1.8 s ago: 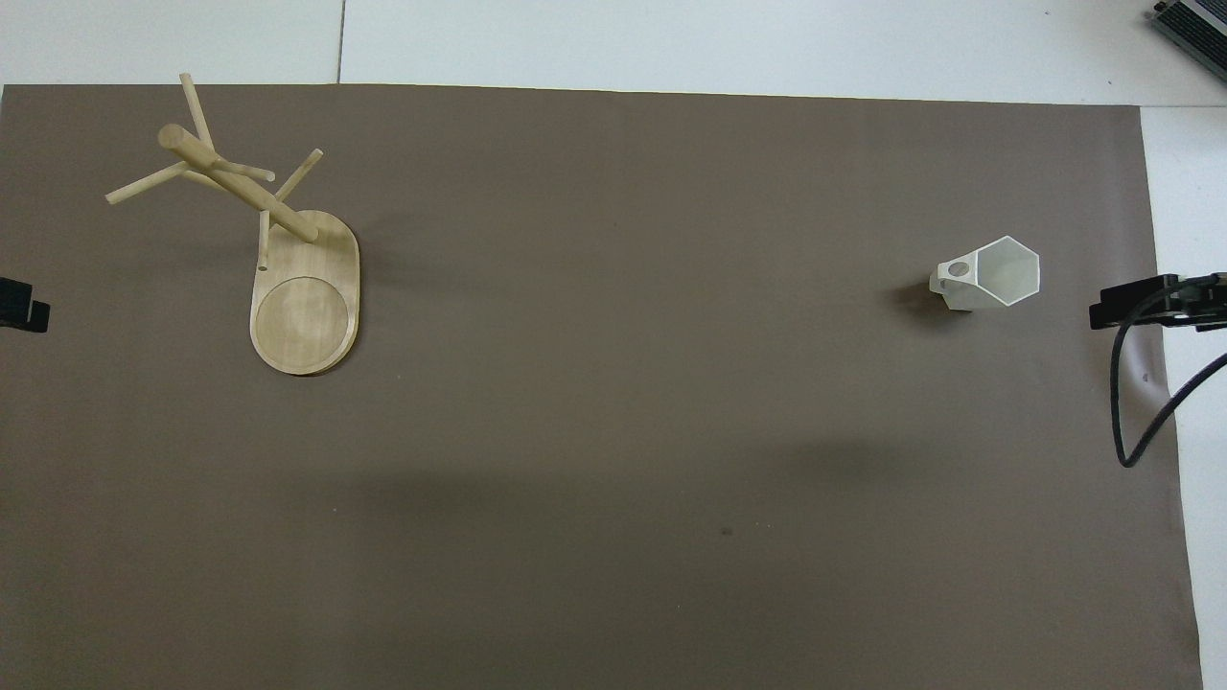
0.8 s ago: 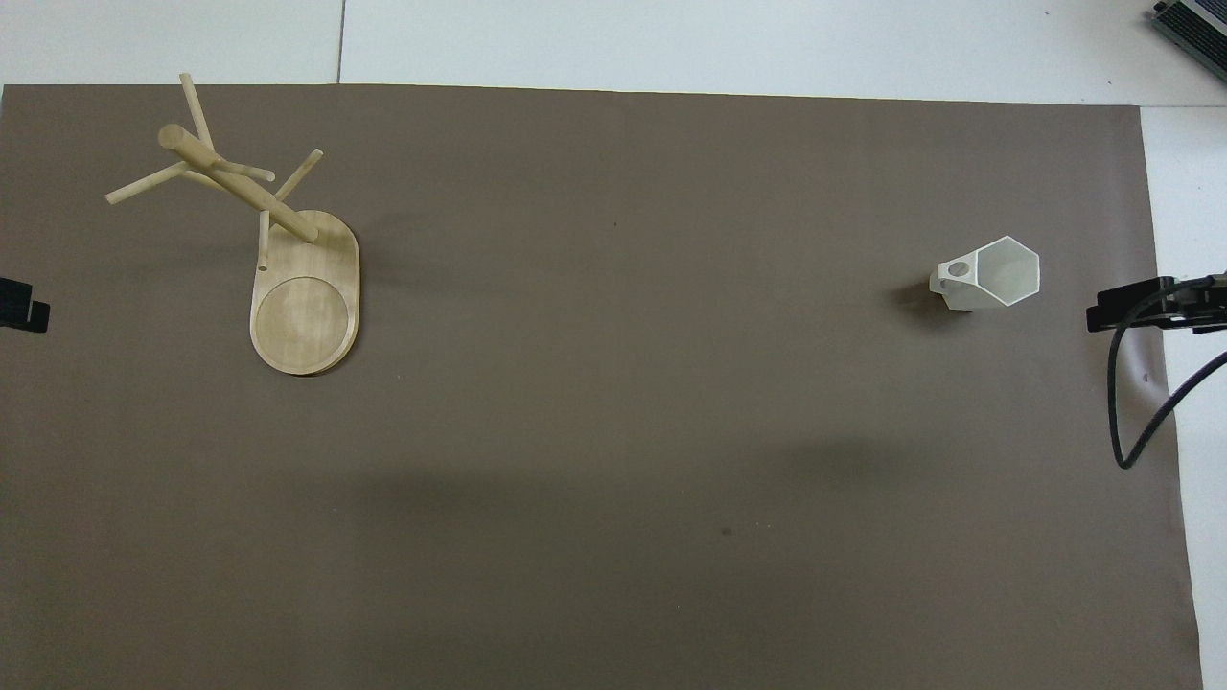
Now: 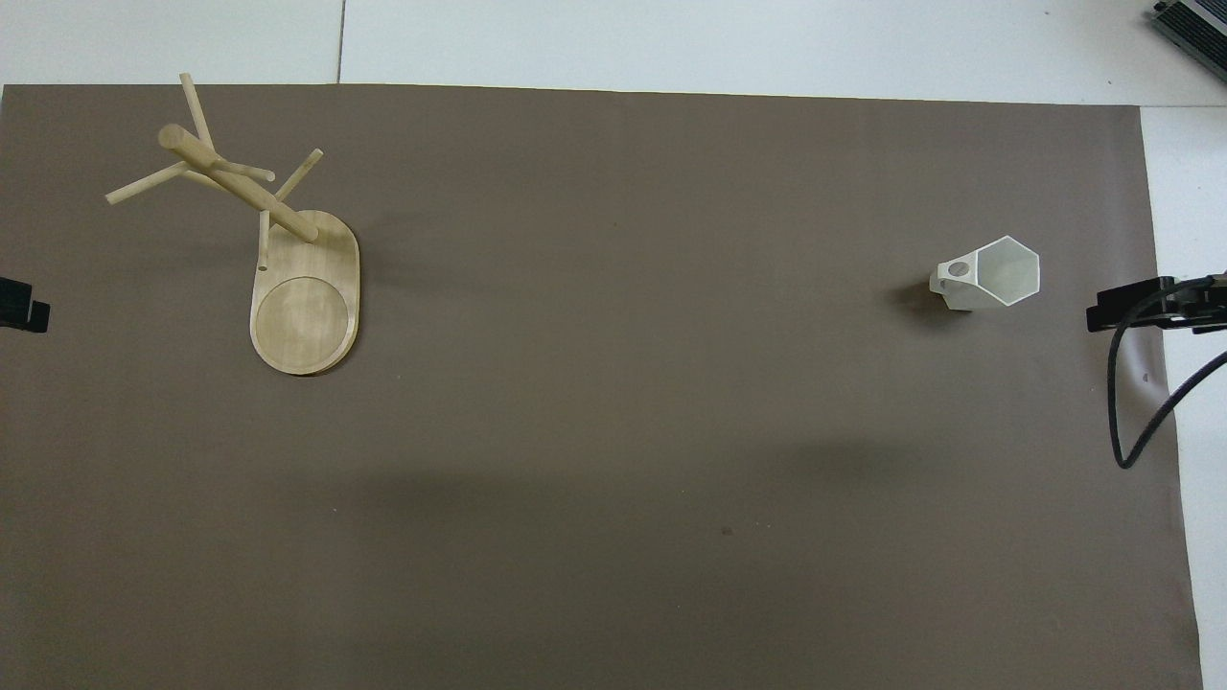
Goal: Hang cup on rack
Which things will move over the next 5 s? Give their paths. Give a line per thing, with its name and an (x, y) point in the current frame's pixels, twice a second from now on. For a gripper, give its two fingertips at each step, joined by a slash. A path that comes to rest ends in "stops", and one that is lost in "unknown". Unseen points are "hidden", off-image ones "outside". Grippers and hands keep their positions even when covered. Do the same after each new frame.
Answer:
white hexagonal cup: (987, 274) (987, 274) (987, 274) (987, 274) (987, 274) (987, 274) (988, 273) (989, 269) (986, 257) (987, 239) (959, 206)
robot's right gripper: (1194, 322)/(1095, 321) (1193, 322)/(1095, 320) (1186, 291)/(1089, 289) (1146, 259)/(1060, 261) (1112, 244)/(1034, 244) (1068, 248)/(998, 250) (1065, 256)/(999, 258) (1049, 259)/(1000, 260) (1016, 257)/(1011, 257) (1020, 249)/(1014, 249) (1007, 211)/(1000, 212)

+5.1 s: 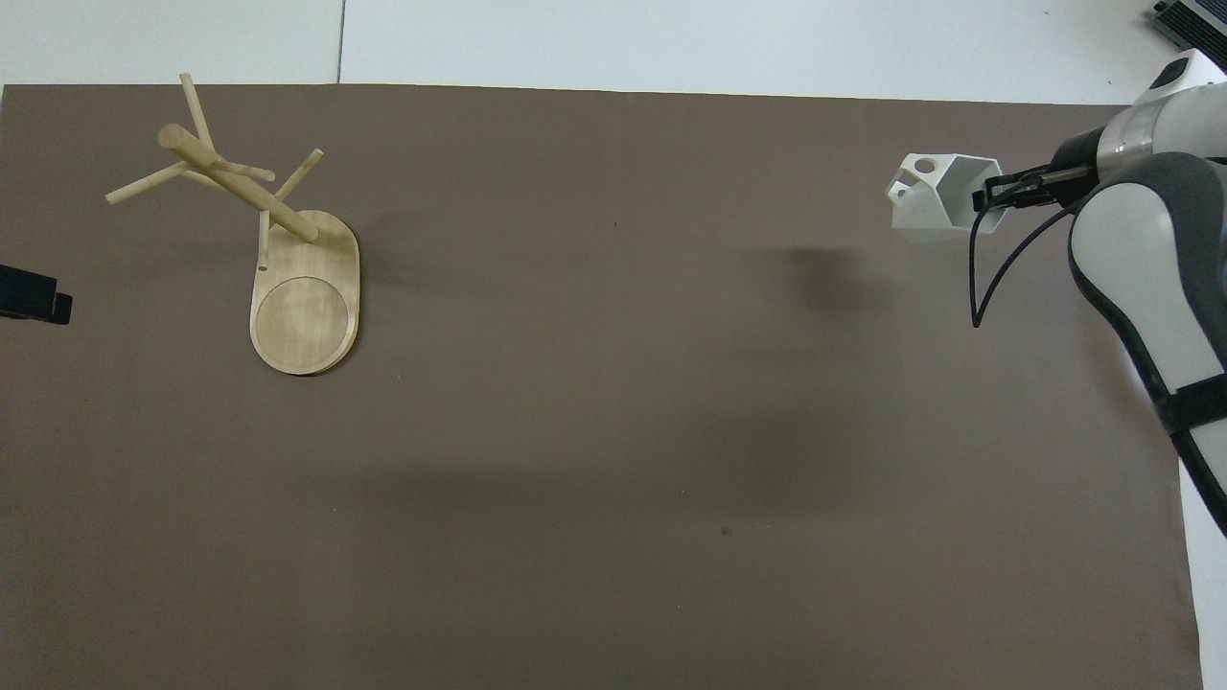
white hexagonal cup: (947, 195) (855, 169) (744, 158) (640, 165) (587, 182) (551, 223) (472, 243) (434, 247) (416, 258) (410, 261) (417, 254)
robot's left gripper: (55, 308)/outside (54, 310)/outside (82, 339)/outside (121, 317)/(19, 330) (151, 283)/(54, 315) (227, 267)/(132, 272) (259, 276)/(190, 219) (269, 309)/(244, 215) (310, 318)/(308, 224) (357, 323)/(359, 229) (372, 318)/(374, 222)
robot's right gripper: (988, 203)/(982, 204) (903, 181)/(897, 181) (788, 181)/(783, 180) (680, 202)/(674, 199) (628, 205)/(621, 203) (579, 245)/(572, 246) (524, 239)/(517, 240) (483, 243)/(475, 245) (466, 255)/(458, 257) (464, 254)/(457, 256) (474, 246)/(467, 248)

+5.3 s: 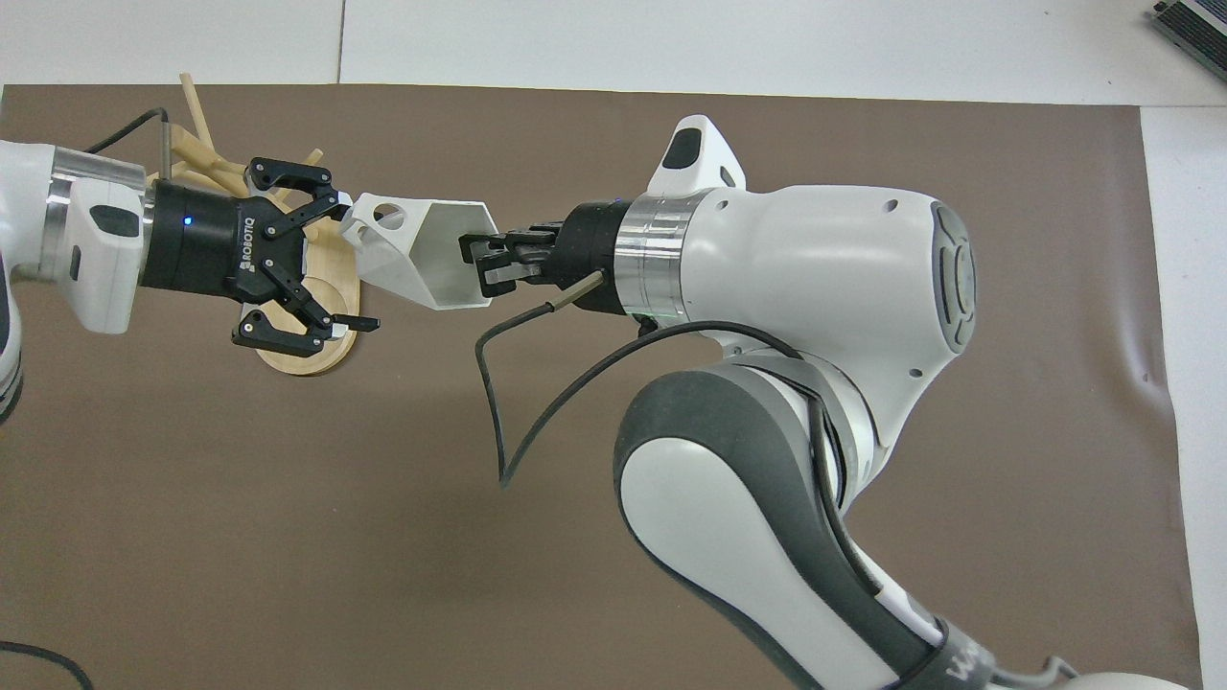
white hexagonal cup: (422, 249) (422, 249) (426, 249) (422, 243) (417, 239) (387, 231) (346, 218) (318, 205) stops
robot's left gripper: (389, 305)/(387, 207) (407, 307)/(406, 209) (417, 296)/(417, 219) (413, 295)/(412, 217) (403, 290)/(401, 214) (369, 285)/(363, 213) (344, 268)/(322, 204) (320, 256)/(283, 203) (343, 257)/(298, 213) (322, 247)/(271, 209) (327, 247)/(275, 212)
robot's right gripper: (474, 246)/(467, 248) (474, 246)/(467, 248) (478, 242)/(470, 245) (481, 242)/(464, 248) (505, 247)/(464, 261) (601, 246)/(553, 260) (746, 257)/(679, 276) (956, 264)/(877, 287) (1076, 264)/(984, 281) (1144, 269)/(1050, 279) (1158, 304)/(1064, 311)

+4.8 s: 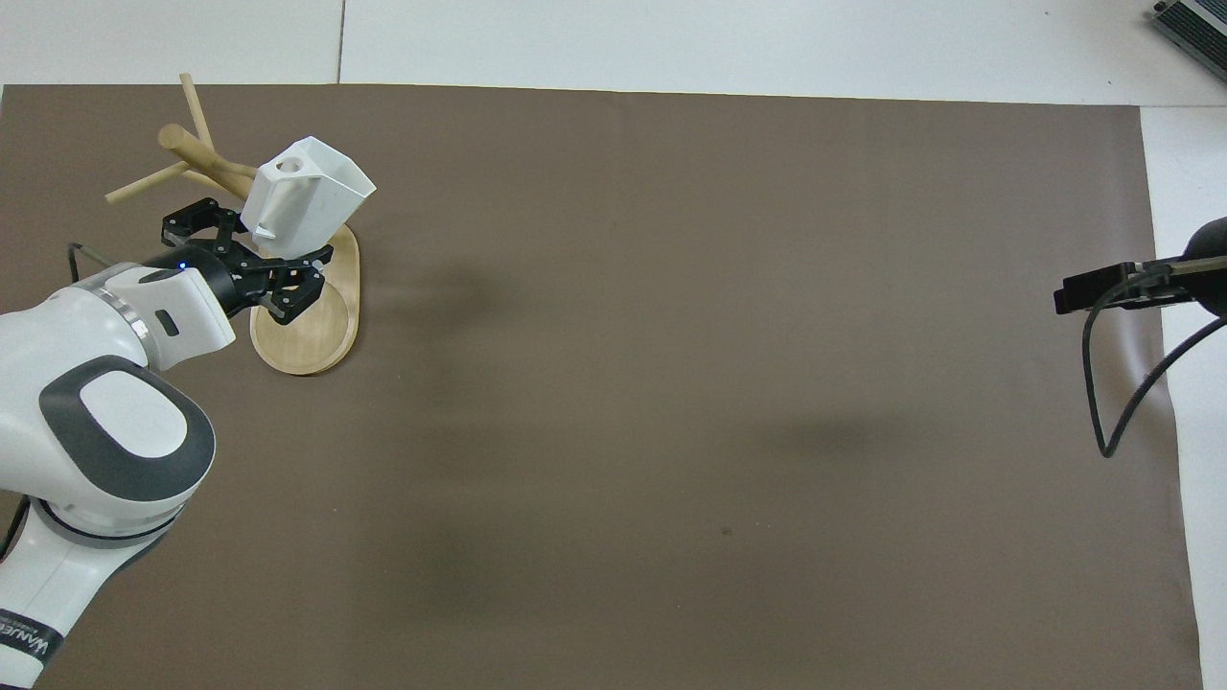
white hexagonal cup: (307, 197) (320, 203) (314, 201) (311, 198) (305, 194) (288, 184) (276, 184) stops
robot's left gripper: (322, 246)/(270, 210) (338, 251)/(287, 219) (335, 250)/(283, 222) (332, 246)/(279, 219) (329, 243)/(276, 216) (316, 231)/(260, 208) (307, 229)/(252, 212) (305, 227)/(250, 215) (303, 229)/(248, 219) (303, 229)/(245, 218) (298, 223)/(224, 210)
robot's right gripper: (1156, 294)/(1062, 301) (1152, 318)/(1059, 325) (1155, 324)/(1061, 322) (1155, 324)/(1061, 321) (1151, 322)/(1058, 319) (1117, 316)/(1023, 319) (1148, 318)/(1054, 316) (1157, 311)/(1062, 308) stops

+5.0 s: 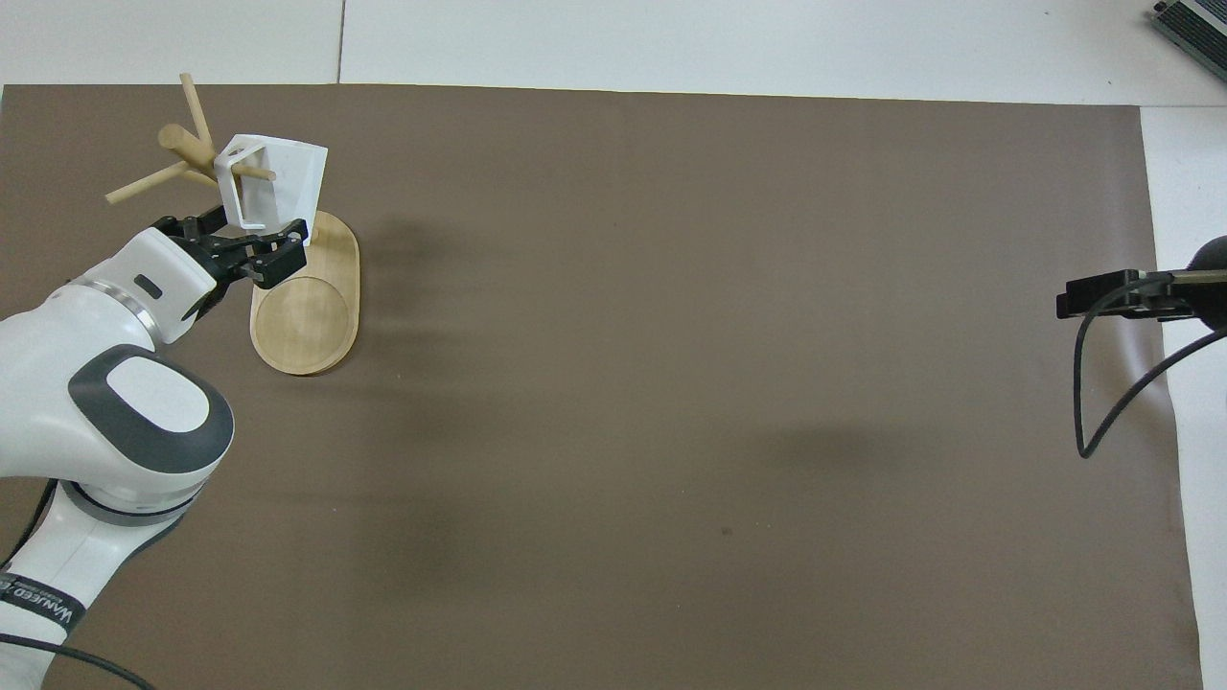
robot's left gripper: (298, 223)/(224, 210) (275, 212)/(200, 195) (199, 222)/(121, 193) (160, 264)/(79, 236) (139, 299)/(32, 279) (150, 315)/(32, 291) (149, 331)/(33, 306) (150, 337)/(35, 313) (93, 333)/outside (89, 327)/outside (102, 328)/outside

